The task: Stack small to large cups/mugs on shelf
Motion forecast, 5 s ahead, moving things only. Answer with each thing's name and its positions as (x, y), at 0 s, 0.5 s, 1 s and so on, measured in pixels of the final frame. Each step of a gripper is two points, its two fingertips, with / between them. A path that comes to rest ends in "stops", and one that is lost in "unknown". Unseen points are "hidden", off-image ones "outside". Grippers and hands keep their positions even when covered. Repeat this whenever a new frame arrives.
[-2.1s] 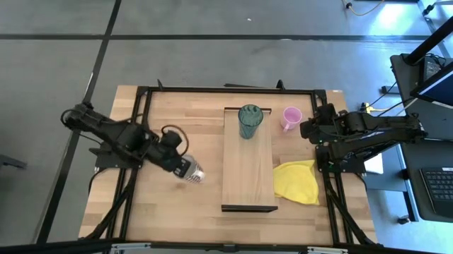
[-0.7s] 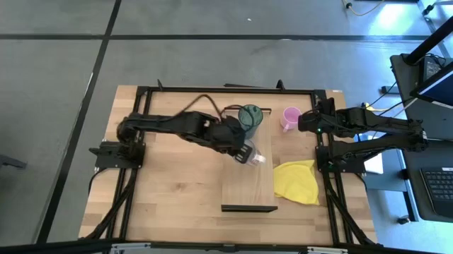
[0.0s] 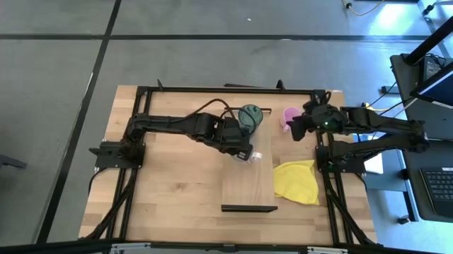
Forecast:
robot's right gripper: (287, 123)/(293, 119) (282, 134)/(282, 134) (279, 141)/(279, 141) (276, 151)/(276, 151) (270, 158)/(270, 158) stops

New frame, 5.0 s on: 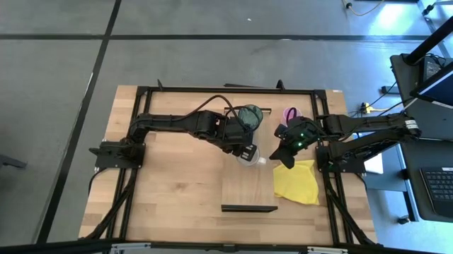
robot's left gripper: (238, 148)/(241, 149) (237, 149)/(240, 150) (240, 149)/(242, 150) (239, 148)/(243, 149) (238, 150)/(241, 151) (238, 150)/(242, 152) (242, 144)/(246, 146) (230, 146)/(233, 148) (229, 155)/(232, 157) stops
robot's right gripper: (270, 159)/(270, 159) (270, 159)/(270, 158) (270, 159)/(270, 158) (270, 159)/(270, 158) (270, 158)/(270, 158) (270, 159)/(270, 158) (270, 159)/(270, 158) (270, 158)/(270, 158) (267, 163)/(267, 162) (265, 160)/(265, 160) (260, 161)/(260, 160)

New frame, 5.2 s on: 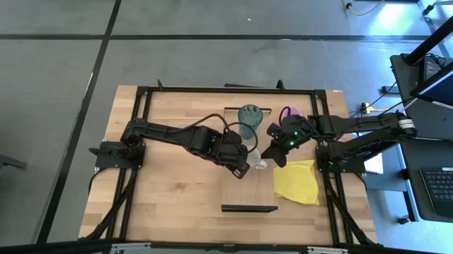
robot's left gripper: (233, 156)/(236, 159) (233, 157)/(236, 160) (231, 151)/(234, 154) (217, 133)/(220, 136) (199, 134)/(199, 135) (187, 127)/(187, 127) (188, 133)/(188, 133) (189, 138)/(189, 138) (188, 151)/(188, 151) (182, 140)/(182, 140) (175, 131)/(175, 131)
robot's right gripper: (260, 158)/(260, 157) (260, 152)/(260, 152) (276, 130)/(276, 130) (303, 115)/(304, 114) (309, 124)/(310, 124) (300, 126)/(300, 125) (298, 115)/(300, 115) (294, 107)/(297, 108) (293, 104)/(296, 105) (297, 88)/(300, 88) (292, 95)/(295, 95)

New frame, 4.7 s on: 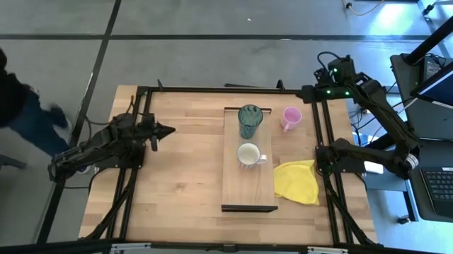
robot's left gripper: (176, 130)/(176, 130) (176, 127)/(176, 127) (181, 132)/(181, 132) (181, 138)/(181, 139) stops
robot's right gripper: (296, 95)/(299, 95) (290, 95)/(293, 95) (290, 99)/(293, 98) (299, 114)/(303, 113) (299, 111)/(304, 110) (298, 115)/(305, 114) (300, 119)/(306, 118) (302, 121)/(308, 120) (307, 120)/(308, 119) (304, 116)/(309, 114) (300, 108)/(306, 107)

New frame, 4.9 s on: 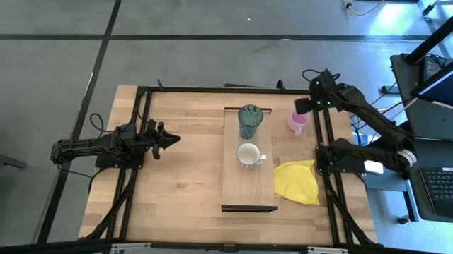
small pink cup: (298, 121) (298, 121) (298, 121) (298, 121) (298, 120) (300, 120) (300, 120) (294, 119) (289, 118) stops
robot's right gripper: (302, 107)/(309, 105) (297, 120)/(301, 119) (299, 130)/(300, 130) (296, 136)/(296, 135) (298, 134)/(298, 134) (307, 132)/(307, 132) (312, 123)/(312, 123) (307, 122)/(307, 122) (299, 107)/(303, 106) (289, 122)/(293, 121) (294, 130)/(294, 130)

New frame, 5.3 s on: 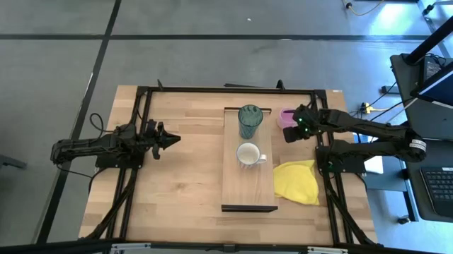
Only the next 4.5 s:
robot's right gripper: (293, 136)/(293, 136) (292, 132)/(292, 132) (298, 126)/(299, 126) (303, 119)/(303, 119) (303, 115)/(303, 115) (300, 110)/(300, 110) (297, 110)/(297, 110) (284, 113)/(285, 111) (301, 108)/(306, 106) (298, 111)/(303, 109)

